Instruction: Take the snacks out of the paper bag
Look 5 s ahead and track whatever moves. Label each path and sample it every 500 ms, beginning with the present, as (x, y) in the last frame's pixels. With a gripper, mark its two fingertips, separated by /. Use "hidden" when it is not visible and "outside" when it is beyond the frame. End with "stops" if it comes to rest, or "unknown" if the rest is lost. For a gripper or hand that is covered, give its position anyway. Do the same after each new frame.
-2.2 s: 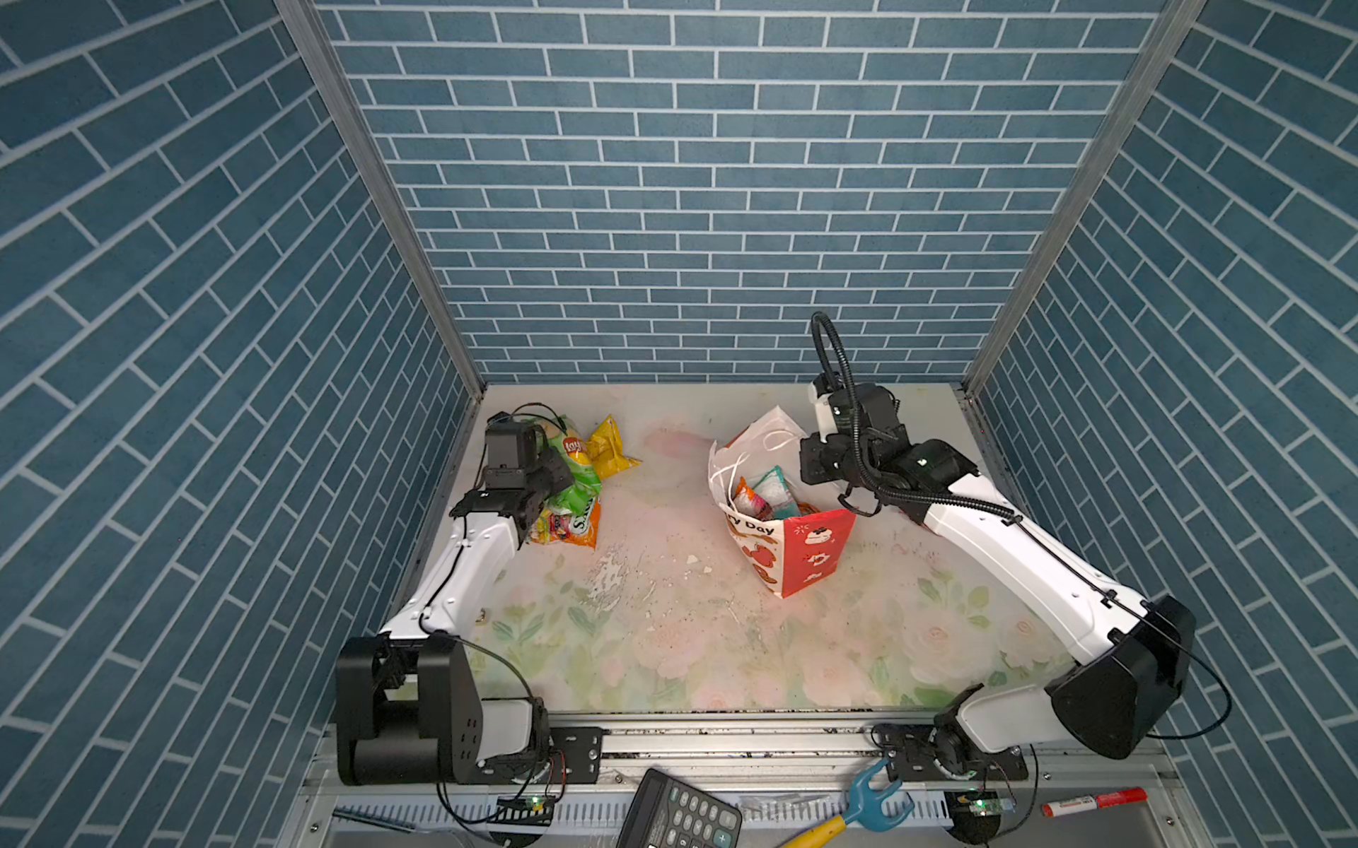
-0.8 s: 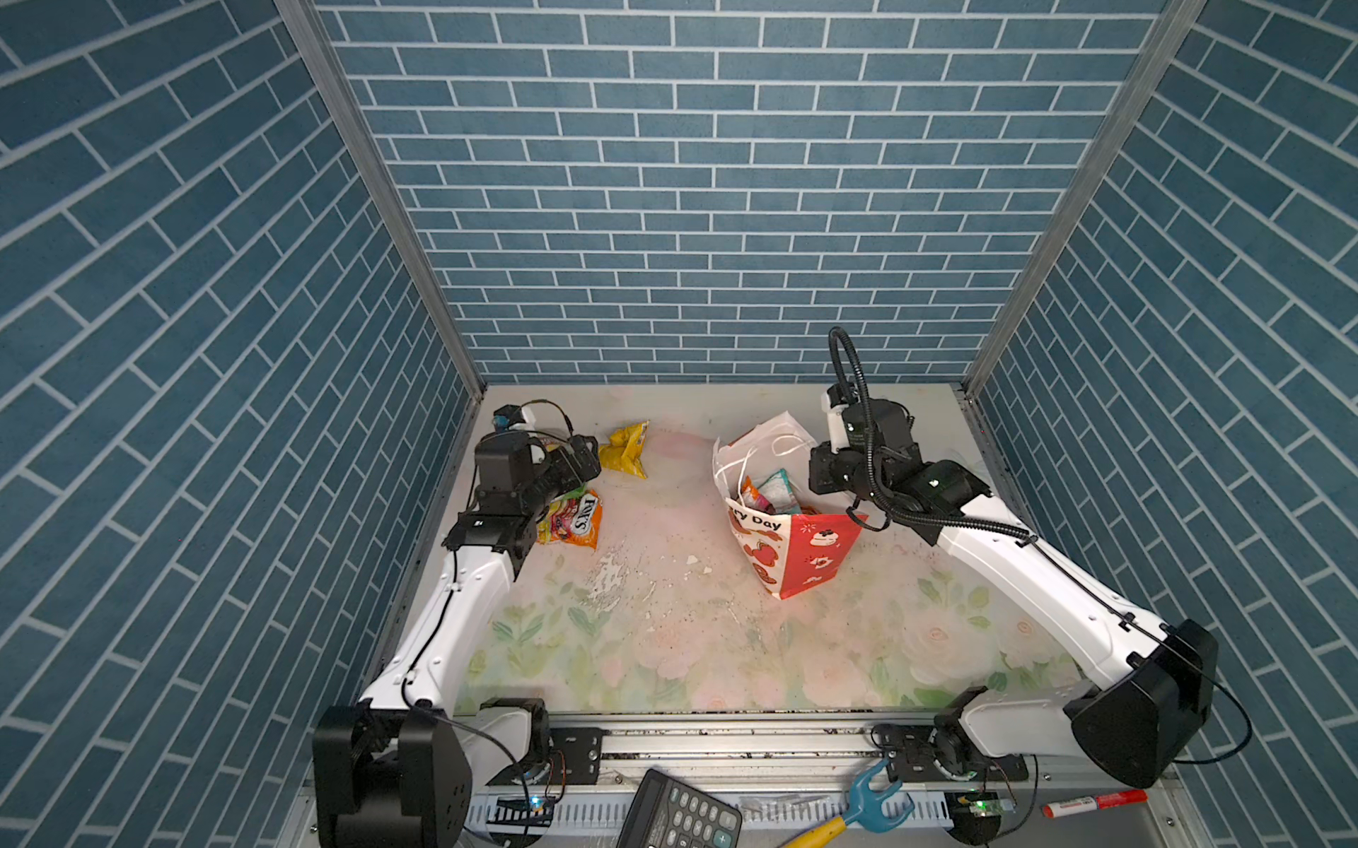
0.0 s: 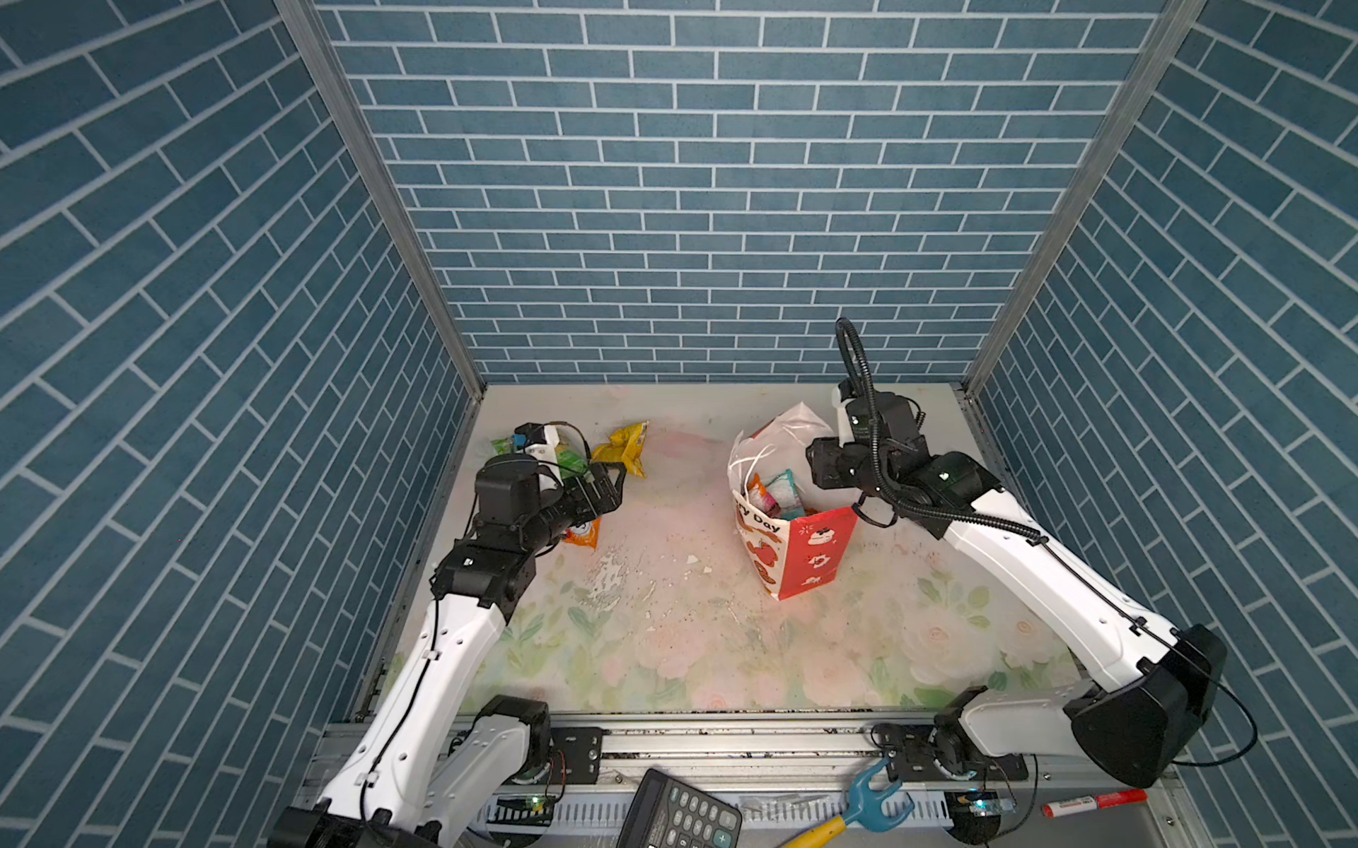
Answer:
red and white paper bag: (791, 507) (794, 507) (794, 507) (793, 505) (792, 503) (798, 493) (813, 471) (804, 470) (783, 485) (783, 503) (791, 513)
pink and orange candy packet: (766, 502) (766, 502) (766, 502) (767, 502) (768, 501) (775, 492) (793, 471) (783, 465) hidden (760, 505) (761, 506)
teal snack packet: (785, 498) (785, 498) (785, 498) (786, 497) (787, 497) (796, 487) (819, 463) hidden hidden hidden hidden
robot's left gripper: (579, 483)/(625, 468) (585, 463)/(630, 450) (642, 439)/(693, 438) (689, 438)/(744, 447) (680, 435)/(737, 448) (674, 436)/(731, 450) (671, 441)/(728, 457) (674, 453)/(730, 469) (653, 492)/(708, 505) (661, 538)/(709, 550) (689, 540)/(723, 549)
robot's right gripper: (806, 453)/(835, 451) (807, 455)/(837, 454) (811, 460)/(842, 457) (816, 457)/(841, 456) (818, 451)/(827, 452) (834, 434)/(835, 434) (846, 396)/(847, 396) (793, 420)/(794, 419) (754, 453)/(755, 452) (761, 490)/(762, 489) (761, 501)/(762, 501)

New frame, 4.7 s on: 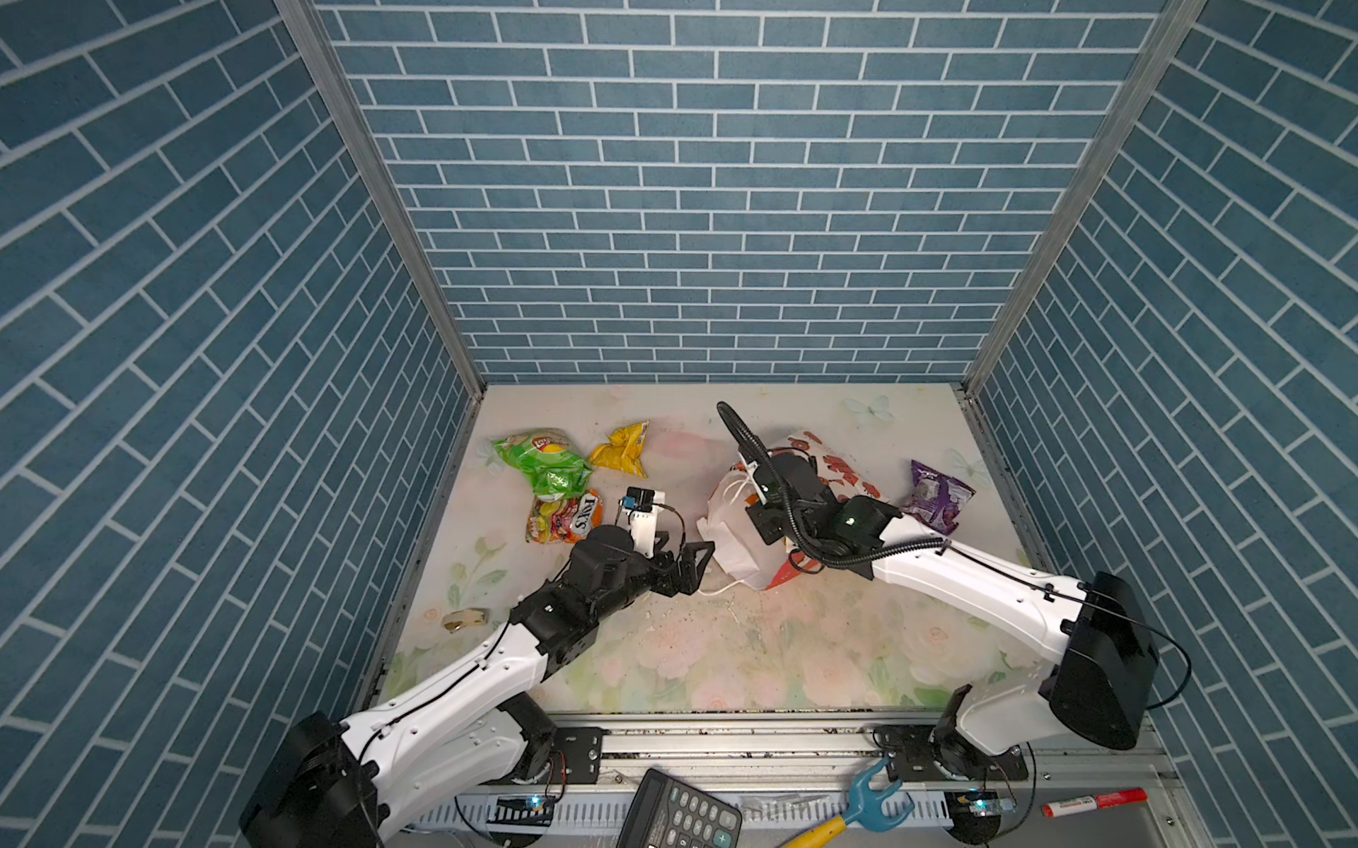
robot's left gripper: (672, 536)/(714, 547) (699, 547)/(732, 556) (717, 558)/(745, 564) (730, 554)/(753, 558) (742, 551)/(763, 553) (755, 550)/(774, 553) (764, 547)/(788, 555) (771, 542)/(800, 548) (773, 541)/(801, 545) (776, 547)/(800, 553) (776, 550)/(797, 559)

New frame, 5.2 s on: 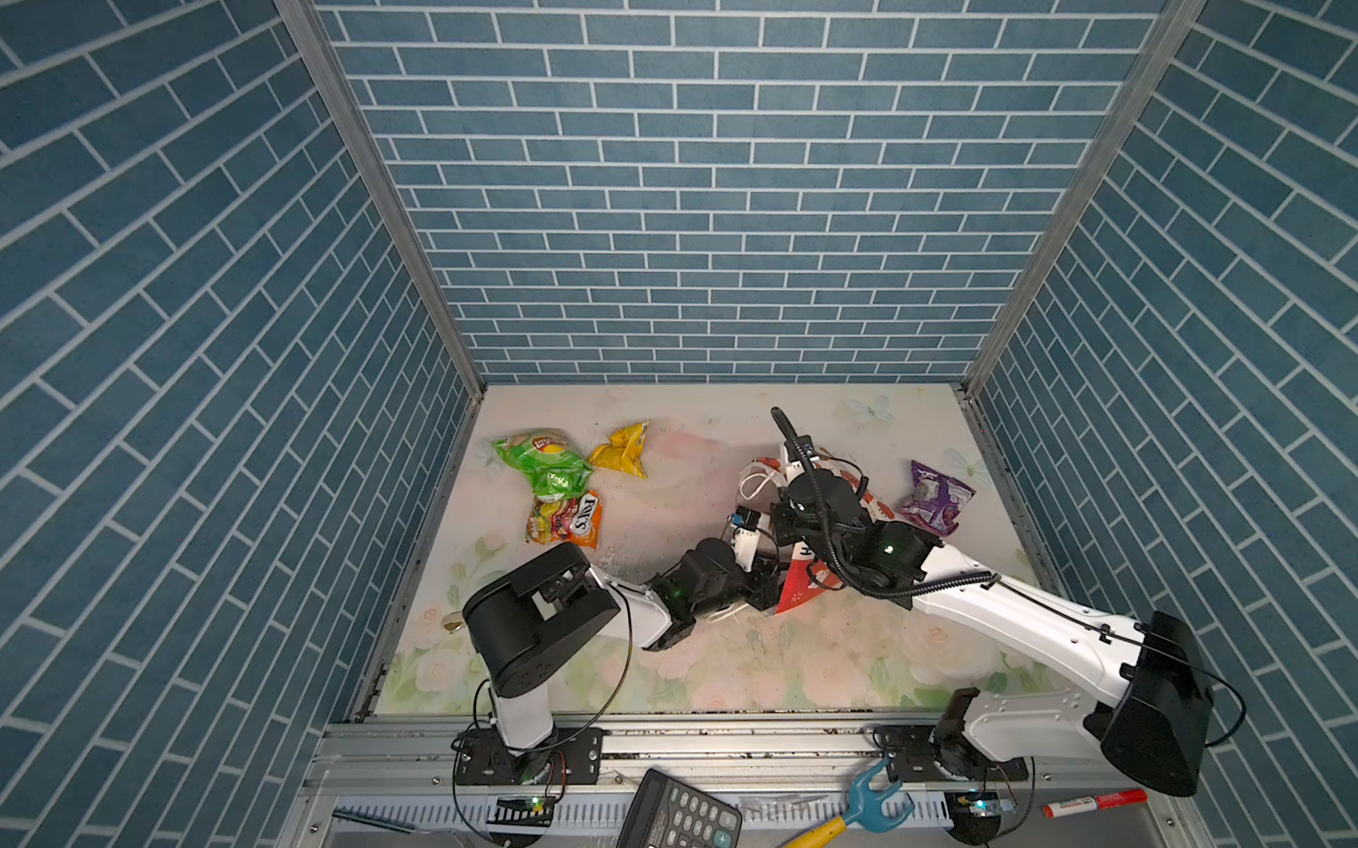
robot's left gripper: (781, 560)/(800, 570) (790, 543)/(819, 554) (784, 546)/(824, 553) (778, 540)/(819, 545) (778, 539)/(817, 545) (783, 539)/(816, 544) (789, 543)/(810, 546) (798, 542)/(799, 542) (786, 537)/(788, 538) (774, 536)/(775, 536) (769, 529)/(770, 529)

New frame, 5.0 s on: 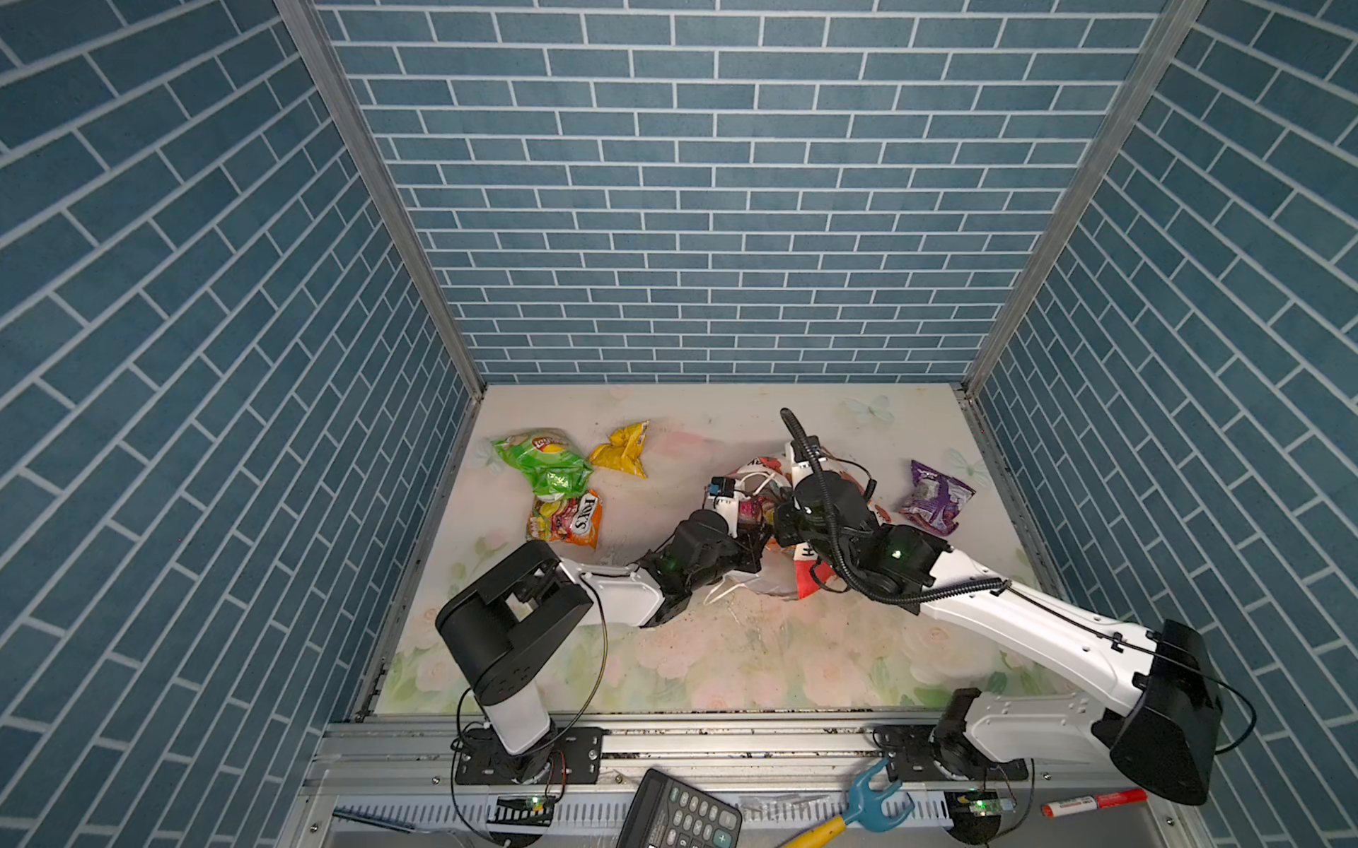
pink and orange candy packet: (760, 522) (754, 520) (749, 517) (746, 513) (743, 511) (738, 507) (738, 496) (738, 487) (734, 483) (730, 479) (717, 462)
robot's left gripper: (769, 529)/(770, 529) (764, 529)/(766, 530) (761, 525)/(762, 525) (759, 519)/(760, 519) (753, 517)/(755, 517) (749, 513)/(750, 513) (757, 497)/(758, 498) (750, 492)/(752, 492) (734, 485)/(736, 485) (728, 480)/(729, 480) (721, 462)/(722, 462)

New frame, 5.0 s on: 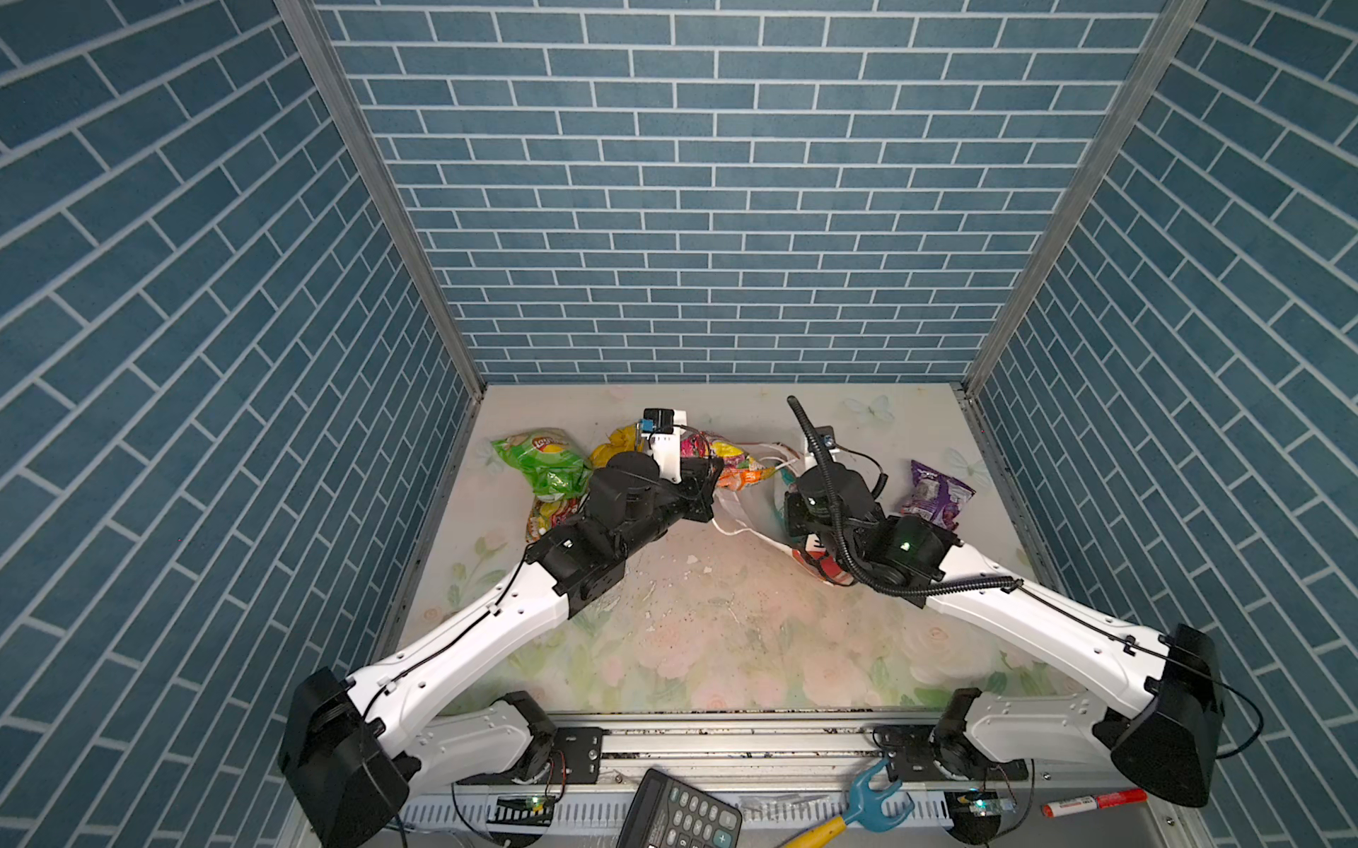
pink and orange candy packet: (717, 462) (704, 453) (681, 444) (618, 448) (560, 488) (558, 500) stops
robot's left gripper: (721, 462)/(722, 462) (709, 447)/(710, 447) (686, 442)/(687, 442) (610, 442)/(612, 442) (553, 474)/(555, 474) (566, 474)/(573, 470) (579, 463)/(626, 447) (583, 458)/(633, 444) (593, 467)/(642, 455) (614, 455)/(660, 444) (645, 457)/(694, 456)

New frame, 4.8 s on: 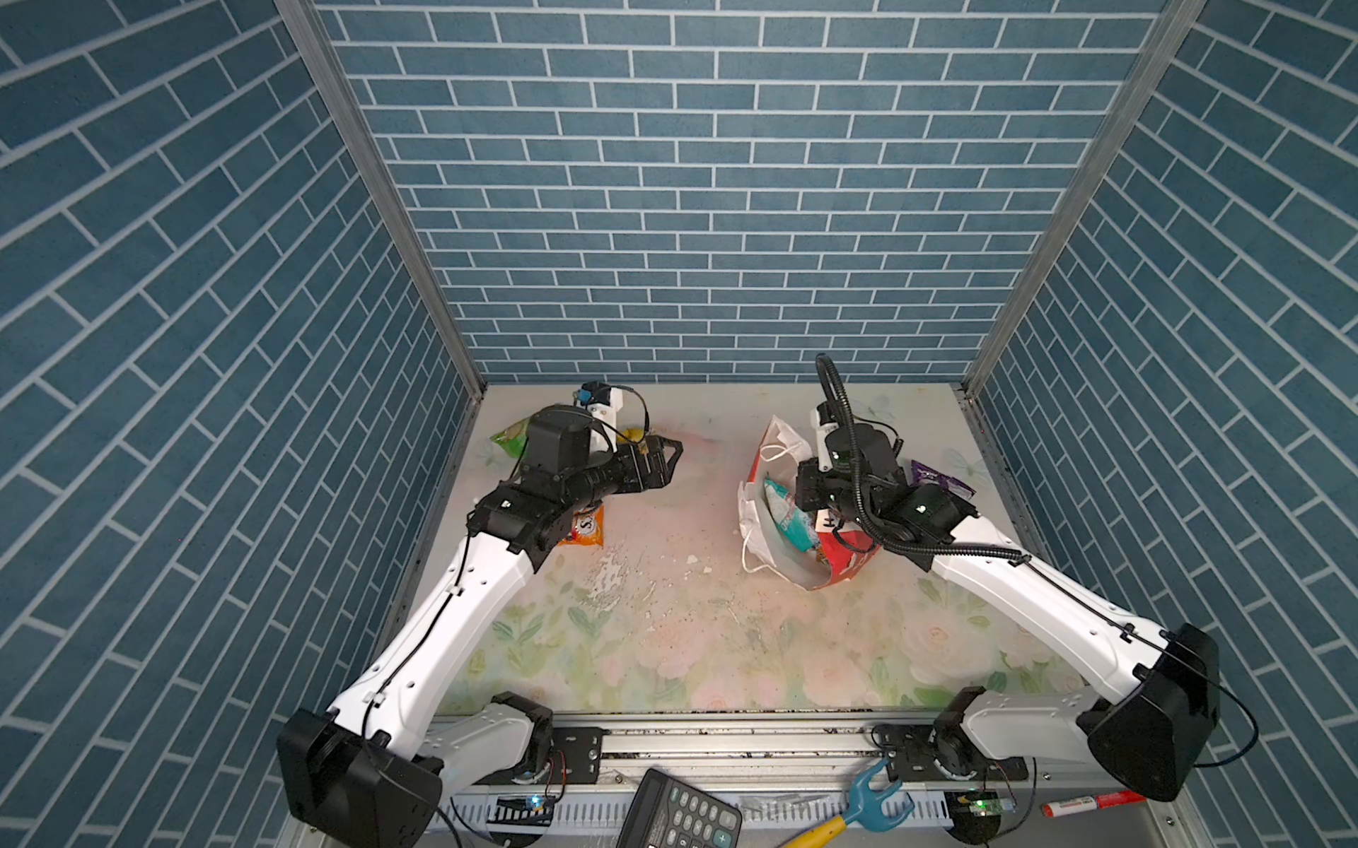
red and white paper bag: (808, 507) (806, 509) (802, 515) (797, 522) (799, 531) (803, 536) (805, 535) stops
robot's left gripper: (633, 453)/(681, 447) (657, 463)/(706, 470) (693, 487)/(733, 504) (701, 515)/(738, 531) (699, 519)/(735, 535) (699, 523)/(735, 539) (711, 525)/(745, 541) (737, 536)/(768, 552) (748, 535)/(778, 551) (764, 530)/(794, 544) (770, 526)/(802, 539)
robot's right gripper: (801, 466)/(802, 466) (799, 469)/(800, 469) (787, 476)/(787, 475) (774, 484)/(775, 484) (782, 514)/(783, 513) (794, 513)/(794, 512) (793, 505)/(794, 505) (793, 494)/(794, 494) stops

